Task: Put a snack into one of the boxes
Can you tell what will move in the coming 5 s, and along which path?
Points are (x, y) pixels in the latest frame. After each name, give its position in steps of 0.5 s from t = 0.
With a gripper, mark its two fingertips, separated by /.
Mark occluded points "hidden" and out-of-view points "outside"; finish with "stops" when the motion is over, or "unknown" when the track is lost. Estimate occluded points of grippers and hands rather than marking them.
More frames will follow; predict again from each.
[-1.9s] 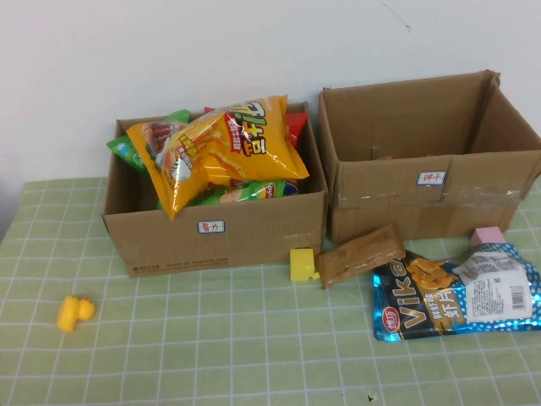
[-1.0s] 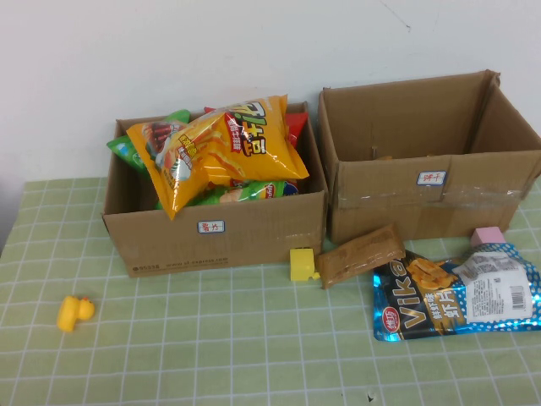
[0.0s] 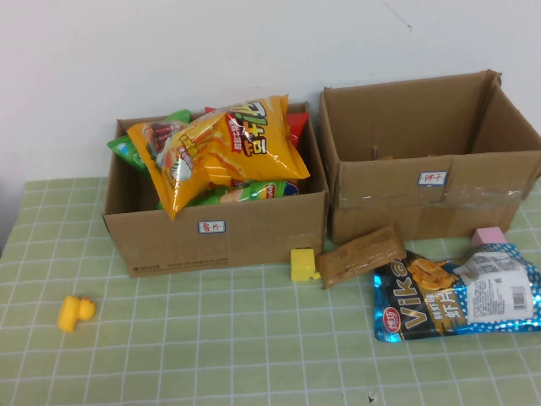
blue shrimp chip bag: (458, 294) (458, 294) (458, 294) (458, 294) (458, 294) (458, 294) (461, 292) (429, 288) (410, 291) (436, 304) (458, 313)
brown snack packet: (360, 256) (360, 256) (360, 256) (360, 256) (360, 256) (360, 256) (360, 256) (330, 260) (318, 258) (324, 261) (330, 263)
yellow foam block: (303, 264) (303, 264) (303, 264) (303, 264) (303, 264) (303, 264) (303, 264) (276, 269) (270, 270) stops
robot's right gripper: outside outside (502, 153)/(502, 153) (433, 207)/(433, 207) (501, 226)/(505, 224) (490, 259)/(538, 256) (488, 262)/(535, 265) (455, 241)/(494, 246) (464, 253)/(466, 253) (468, 167)/(468, 167) (472, 206)/(472, 206)

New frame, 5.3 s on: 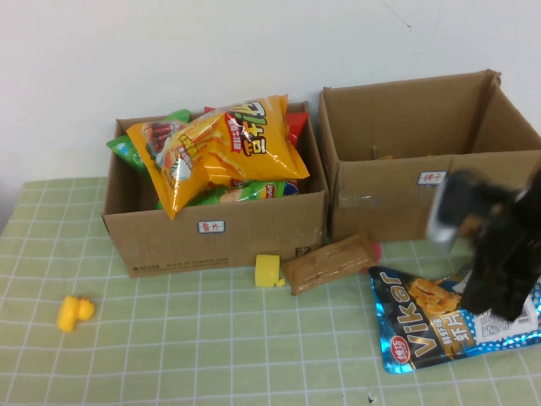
blue shrimp chip bag: (458, 313) (459, 313) (462, 311) (452, 269) (364, 168) (253, 90) (175, 56) (173, 72) (171, 89) (171, 100) (178, 101)
robot's right gripper: (442, 273)/(442, 273) (421, 297)/(431, 260) (425, 319)/(435, 282) (432, 260)/(433, 257) (322, 148)/(324, 145) (196, 88)/(197, 85) (151, 50)/(153, 47) (177, 120)/(178, 118) (181, 112)/(192, 101) (190, 75)/(209, 54) (230, 59)/(230, 59)

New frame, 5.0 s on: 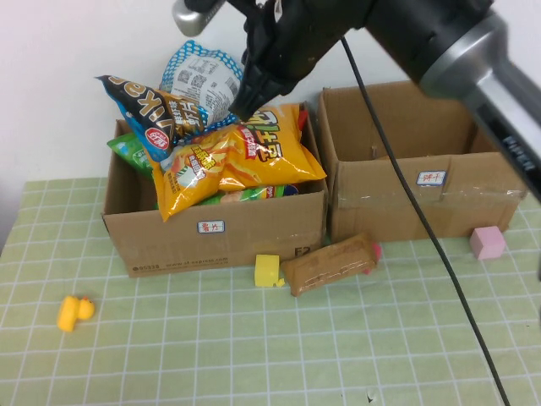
brown snack packet: (330, 264) (330, 264) (330, 264) (330, 264) (329, 265) (327, 266) (336, 245) (351, 210) (378, 150) (446, 97) (482, 166)
red foam block: (367, 257) (367, 257) hidden (367, 257) hidden hidden hidden hidden (356, 262) stops
robot's right gripper: (230, 59)/(230, 59) (287, 199)/(287, 199) (321, 259)/(333, 246) (317, 227)/(355, 221) (316, 242)/(353, 240) (327, 241)/(364, 238) (320, 240)/(354, 242) (341, 215)/(351, 214) (368, 107)/(379, 103) (457, 68)/(468, 66) (472, 58)/(495, 55)

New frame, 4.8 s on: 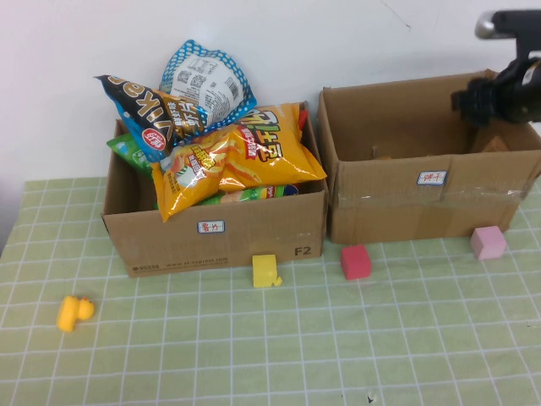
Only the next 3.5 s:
robot's right gripper: (448, 81)/(486, 79) outside outside outside outside outside stops

